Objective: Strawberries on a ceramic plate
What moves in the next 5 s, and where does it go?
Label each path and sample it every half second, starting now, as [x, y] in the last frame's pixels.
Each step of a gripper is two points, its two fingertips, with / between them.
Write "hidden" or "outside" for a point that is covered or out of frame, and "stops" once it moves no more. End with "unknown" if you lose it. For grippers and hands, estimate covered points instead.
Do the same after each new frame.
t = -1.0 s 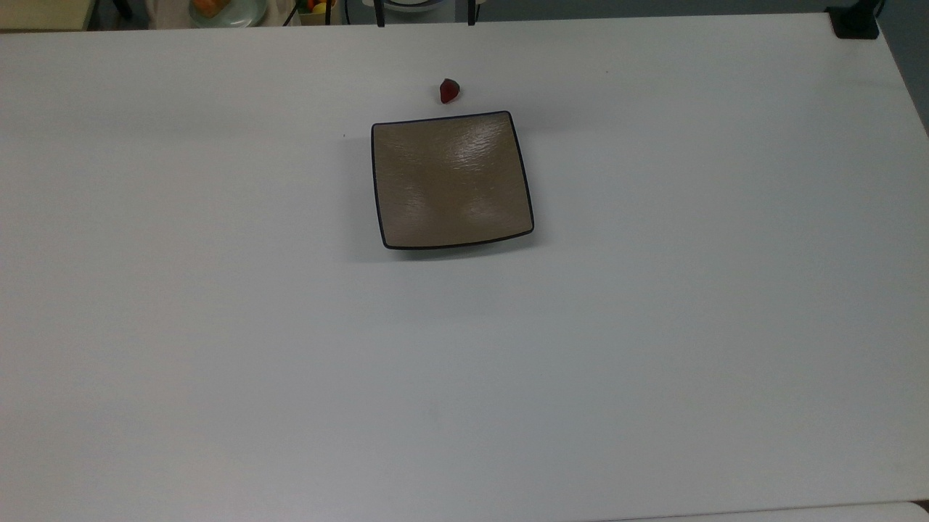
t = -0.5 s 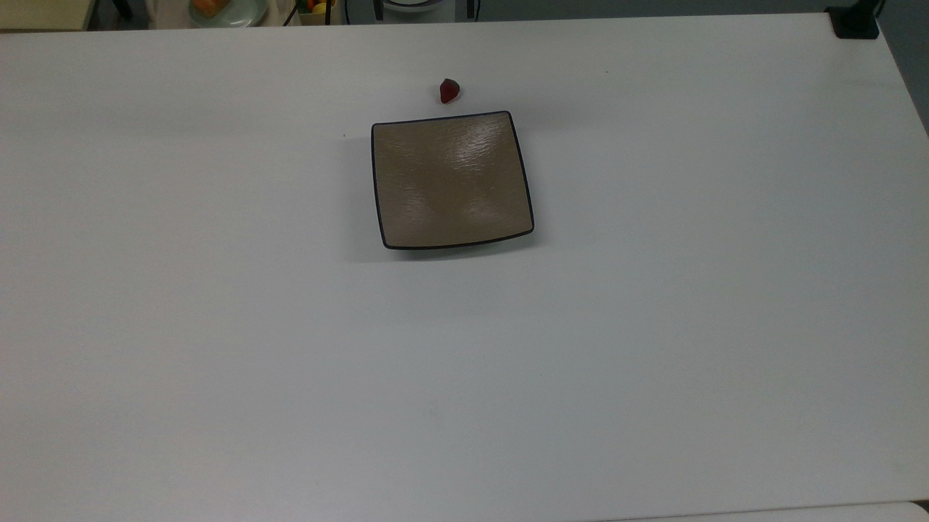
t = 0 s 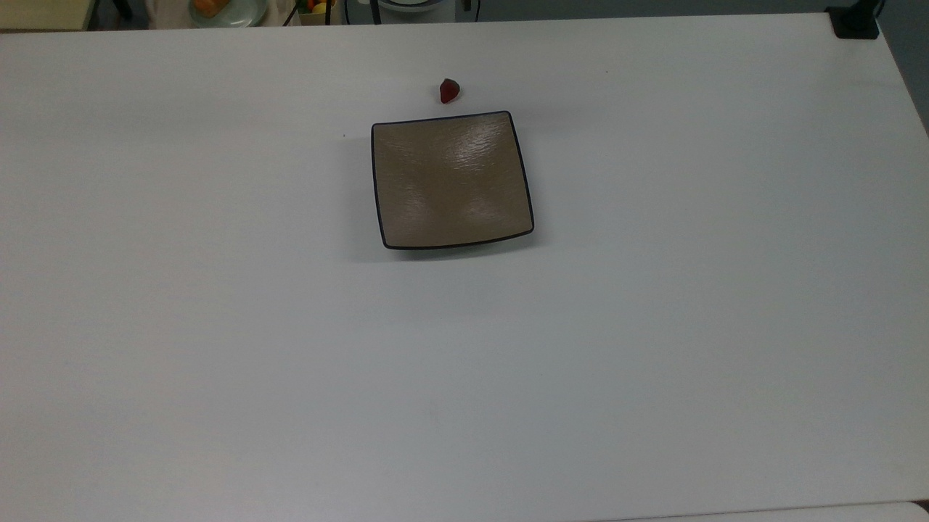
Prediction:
gripper: [381, 19]/[462, 7] [369, 18]/outside [346, 1]/outside outside outside [377, 17]/outside [396, 51]/[447, 22] [412, 84]/[463, 64] [420, 95]/[469, 76] [426, 97]/[463, 82] [437, 94]/[456, 87]

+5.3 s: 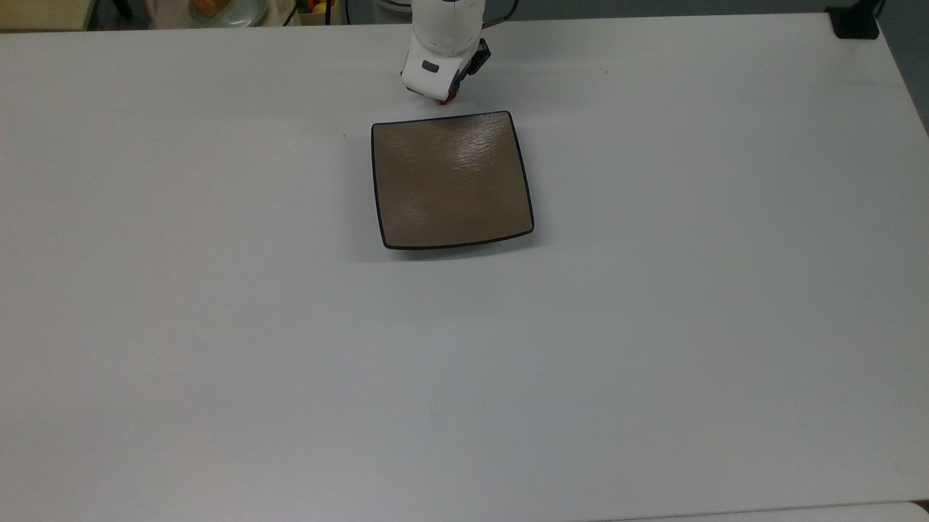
red strawberry: [449, 91] [448, 69] [438, 50] [433, 76] [441, 130] [451, 170] [452, 188] [450, 195] stops
gripper: [439, 94]/[455, 87] [440, 70]/[458, 63] [424, 43]/[445, 36] [420, 72]/[442, 65] [428, 131]/[450, 124] [441, 169]/[461, 162] [444, 185]/[465, 177] [435, 185]/[493, 163] [423, 84]/[497, 71] [382, 11]/[463, 11] [356, 6]/[438, 4]

